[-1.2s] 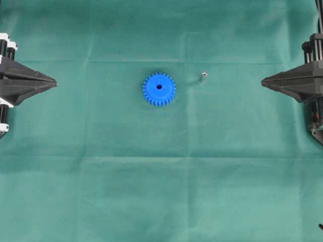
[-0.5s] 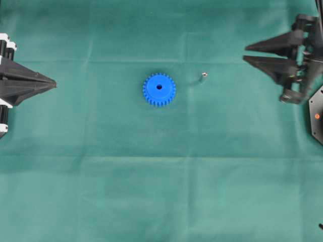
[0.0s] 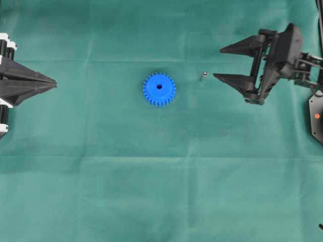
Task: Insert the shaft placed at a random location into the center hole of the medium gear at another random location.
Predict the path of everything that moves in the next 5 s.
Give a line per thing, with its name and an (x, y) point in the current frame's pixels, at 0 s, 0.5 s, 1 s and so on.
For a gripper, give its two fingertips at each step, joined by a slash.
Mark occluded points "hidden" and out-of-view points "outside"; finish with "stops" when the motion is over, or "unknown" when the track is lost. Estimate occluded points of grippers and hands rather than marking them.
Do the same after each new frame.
small metal shaft: (203, 77) (204, 76) (204, 74) (206, 71) (208, 66) (197, 67) (168, 75) (161, 79) (160, 82) (161, 85) (160, 87)
right gripper: (220, 50)/(213, 75) (206, 59)/(200, 81) (203, 64)/(200, 76) (203, 65)/(201, 71) (204, 60)/(203, 66) (193, 62)/(192, 68) (164, 70)/(163, 77) (156, 74)/(155, 81) (155, 77)/(154, 84) (156, 81)/(155, 88) (155, 83)/(154, 89)

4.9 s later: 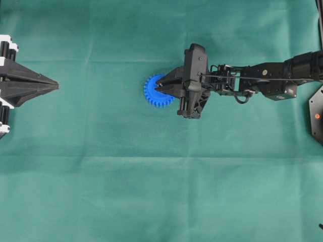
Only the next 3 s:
right gripper: (155, 83)/(154, 89) (155, 79)/(153, 93) (153, 71)/(150, 95) (158, 66)/(155, 91) (176, 66)/(173, 92) (196, 66)/(193, 92) (212, 66)/(209, 92)

